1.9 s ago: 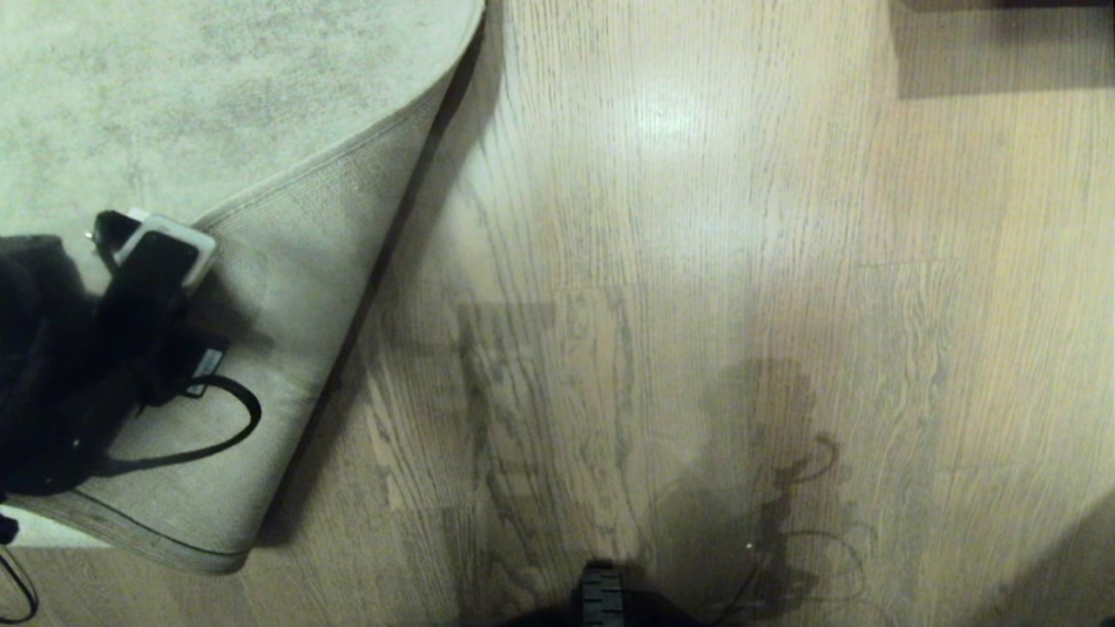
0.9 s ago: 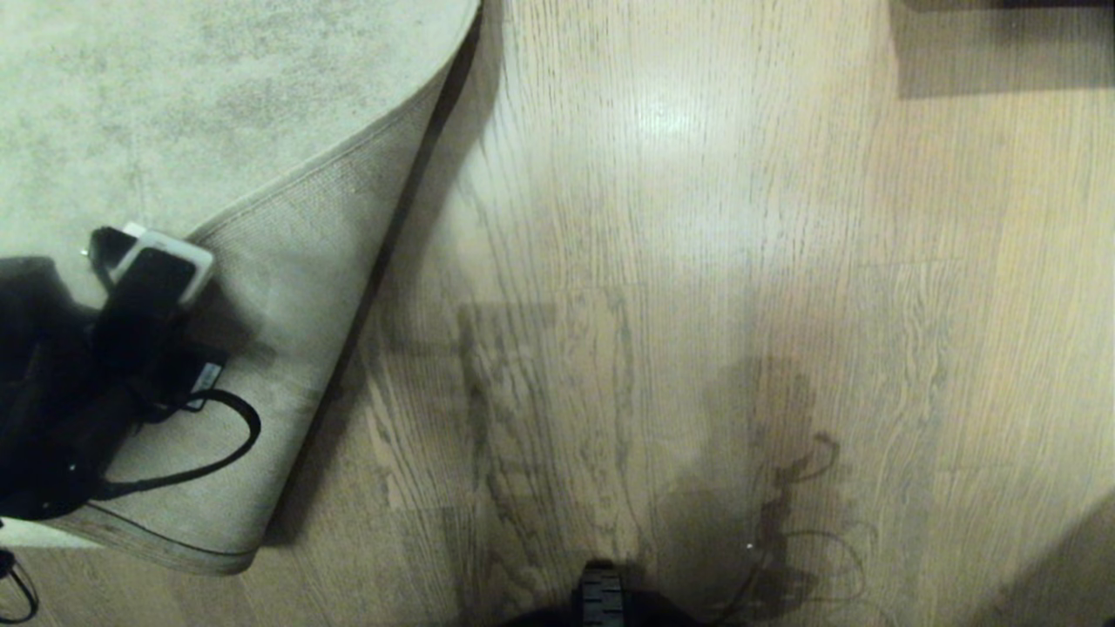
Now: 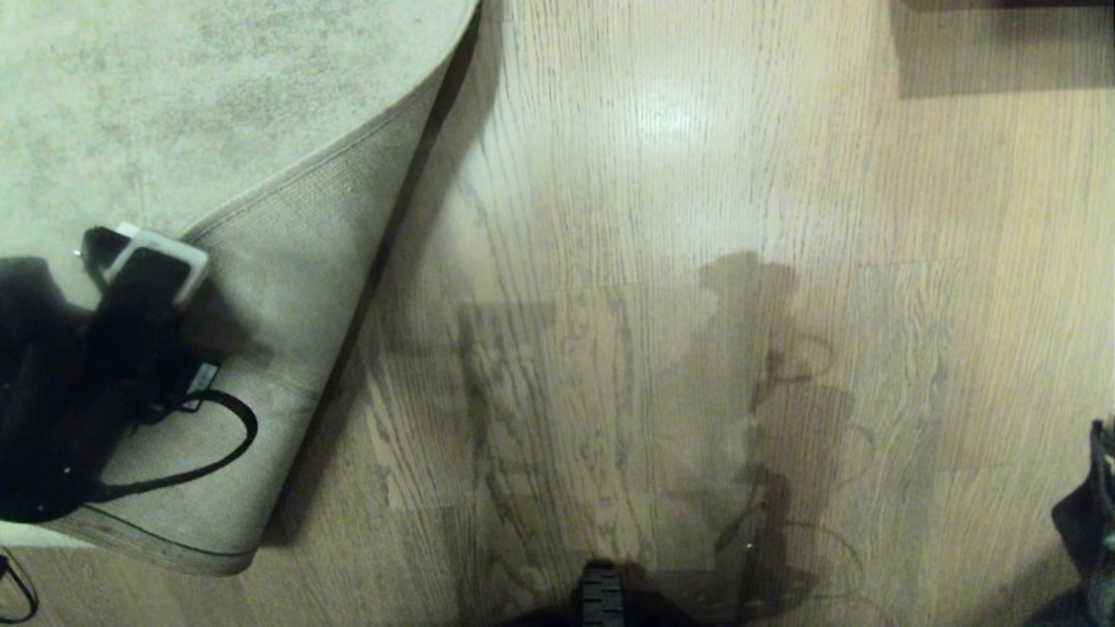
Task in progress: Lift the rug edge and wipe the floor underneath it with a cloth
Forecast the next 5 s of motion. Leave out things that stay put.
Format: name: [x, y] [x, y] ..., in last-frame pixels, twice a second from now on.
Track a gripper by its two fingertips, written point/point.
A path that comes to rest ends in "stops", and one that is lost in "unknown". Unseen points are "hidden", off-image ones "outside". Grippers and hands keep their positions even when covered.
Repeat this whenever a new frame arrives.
gray cleaning cloth: [1092, 531] [985, 459] [779, 392] [590, 353] [493, 361] [453, 365] [444, 388] [441, 393] [436, 377] [431, 362] [449, 336]
robot's right gripper: outside [962, 432]/[974, 411] [738, 379]/[754, 359] [551, 334]/[573, 317] [466, 345]/[489, 332] [429, 347]/[451, 337] [426, 387]/[446, 377] [425, 410]/[445, 400] [411, 374]/[431, 365] [410, 360]/[430, 352] [442, 339]/[460, 333]

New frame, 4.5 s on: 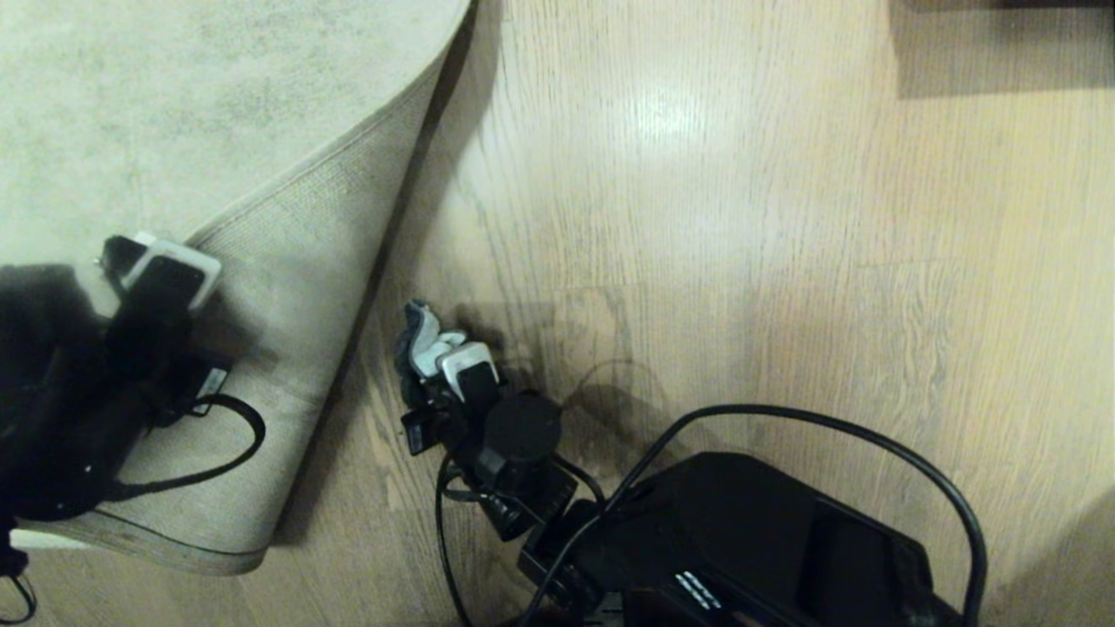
gray cleaning cloth: [430, 361] [450, 334] [470, 308] [475, 280] [454, 259] [436, 321] [418, 383] [406, 429] [427, 400] [468, 330] [464, 285]
robot's right gripper: [411, 359]/[431, 351] [444, 337]/[462, 331] [464, 295]/[482, 291] [465, 252]/[483, 249] [432, 235]/[453, 231] [401, 297]/[423, 290] [386, 385]/[410, 376] [384, 439]/[406, 429] [405, 398]/[424, 391] [463, 314]/[480, 312] [475, 232]/[494, 232]

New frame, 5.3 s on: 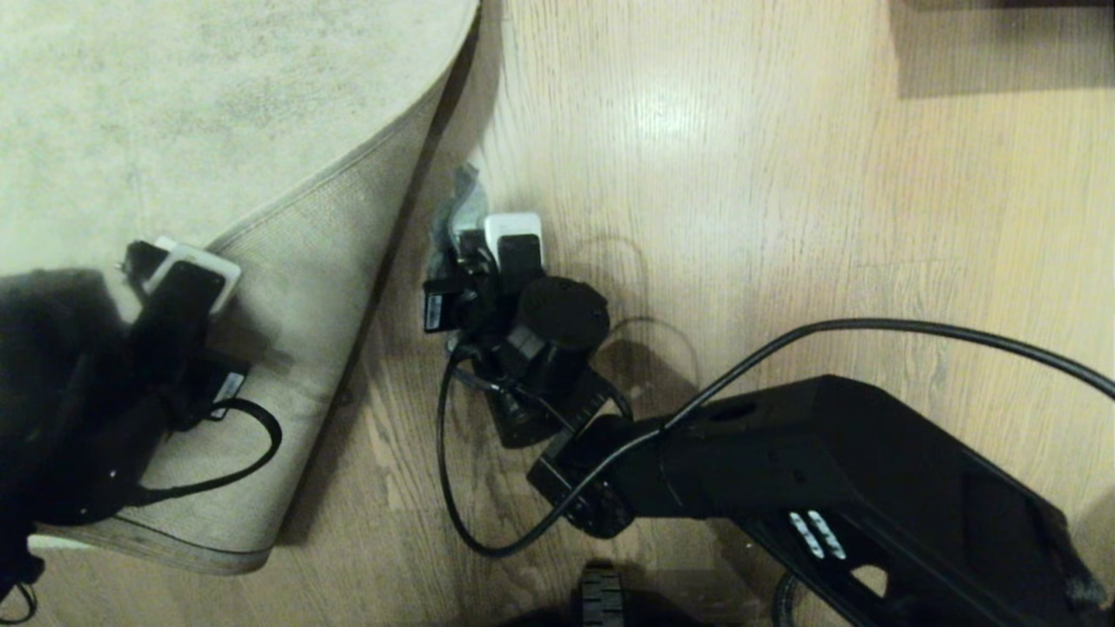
gray cleaning cloth: [462, 254] [437, 373] [445, 383] [462, 365] [479, 347] [488, 327] [497, 307] [480, 417] [450, 418] [420, 410] [441, 378]
robot's right gripper: [446, 237]/[468, 236] [424, 374]/[446, 367] [418, 449]/[438, 439] [415, 445]/[433, 436] [463, 346]/[480, 342] [485, 266]/[503, 264] [482, 291]/[502, 287] [466, 417]/[485, 407] [428, 419]/[447, 411] [398, 404]/[418, 399] [432, 370]/[449, 368]

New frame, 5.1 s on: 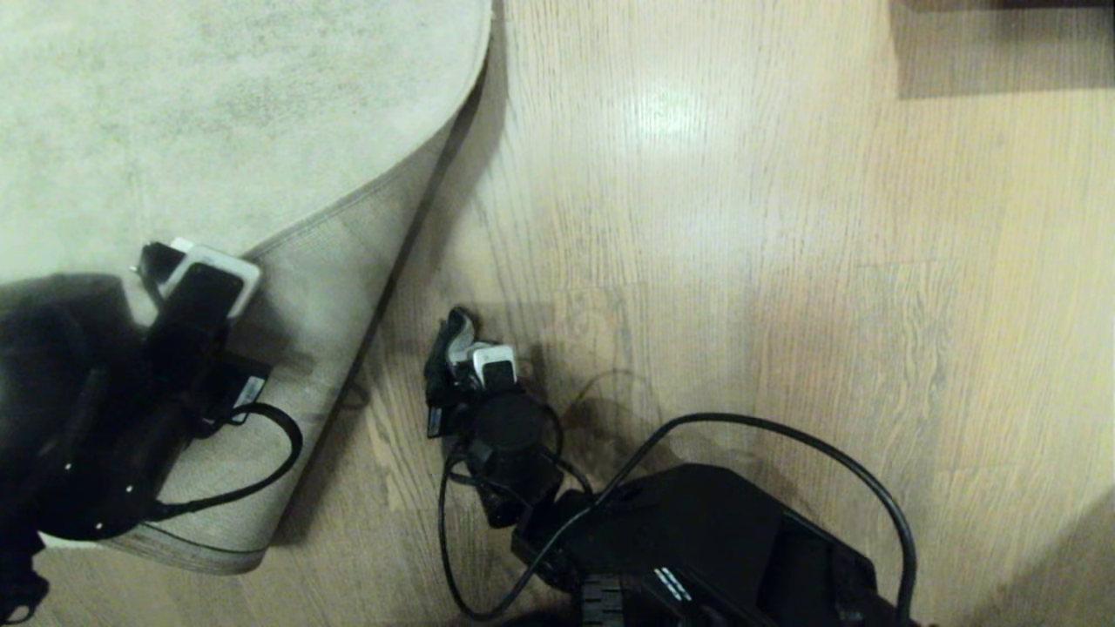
gray cleaning cloth: [456, 366] [481, 307] [514, 252] [547, 197] [612, 186] [724, 185] [852, 218] [971, 267] [1048, 341] [1073, 418] hidden
robot's left gripper: [217, 329]/[227, 332] [217, 337]/[227, 340] [216, 336]/[225, 339] [208, 334]/[218, 337] [204, 349]/[214, 352] [219, 351]/[229, 354] stops
robot's right gripper: [449, 356]/[465, 354] [474, 290]/[491, 290] [487, 214]/[506, 215] [526, 181]/[546, 181] [592, 174]/[612, 173] [704, 163]/[725, 161] [832, 187]/[855, 184] [957, 250]/[981, 248] [1060, 314]/[1087, 312] outside outside

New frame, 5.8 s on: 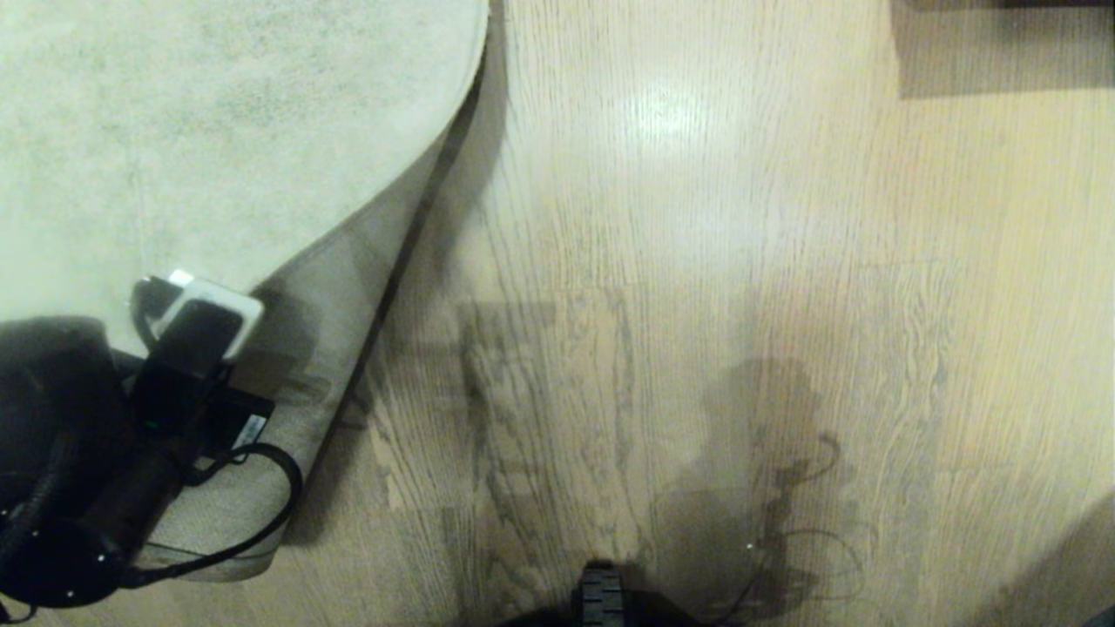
pale gray rug: [218, 256] [218, 256] [221, 257] [224, 258] [226, 260] [230, 261] [233, 262] [237, 264] [248, 268] [260, 273] [260, 273]
robot's left gripper: [227, 355]/[237, 358] [233, 355]/[242, 358] [245, 355]/[255, 359] [266, 357]/[276, 361] [283, 361]/[292, 365] [306, 375]/[315, 378] [311, 384]/[320, 387] [291, 379]/[357, 402] [328, 391]/[422, 415] [371, 407]/[475, 438] [430, 445]/[479, 463]

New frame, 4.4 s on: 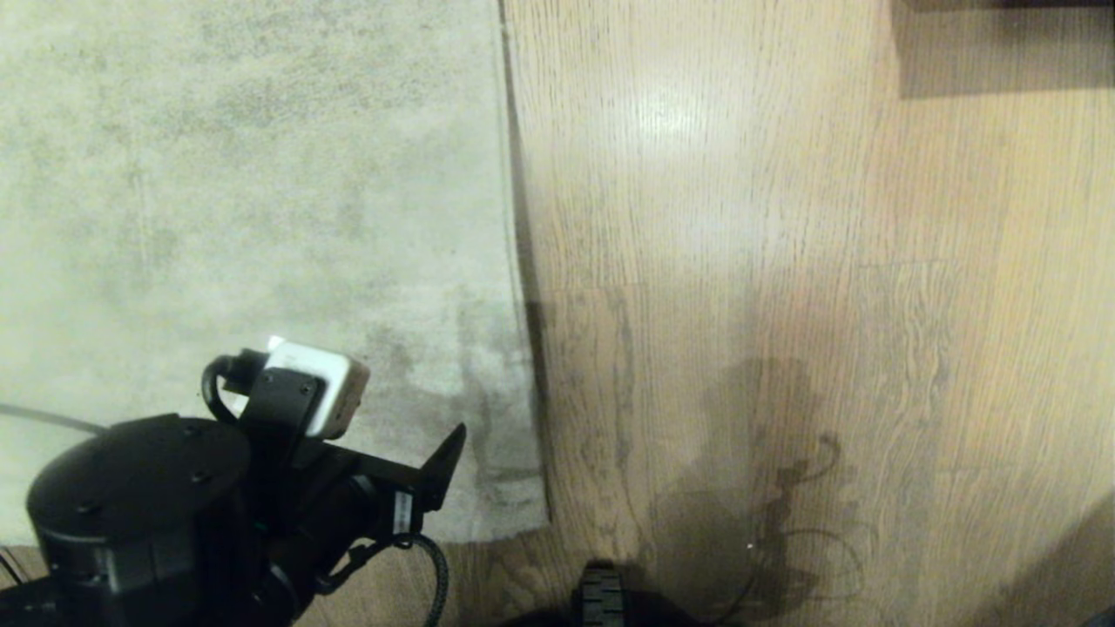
robot's left gripper: [365, 404]/[468, 433] [421, 433]/[482, 453] [437, 479]/[439, 480] [440, 498]/[442, 498] [473, 482]/[475, 482] [497, 468]/[499, 469] [506, 456]/[507, 456] [500, 423]/[502, 423] [476, 442]/[478, 443] [446, 475]/[449, 476] [407, 492]/[409, 494]

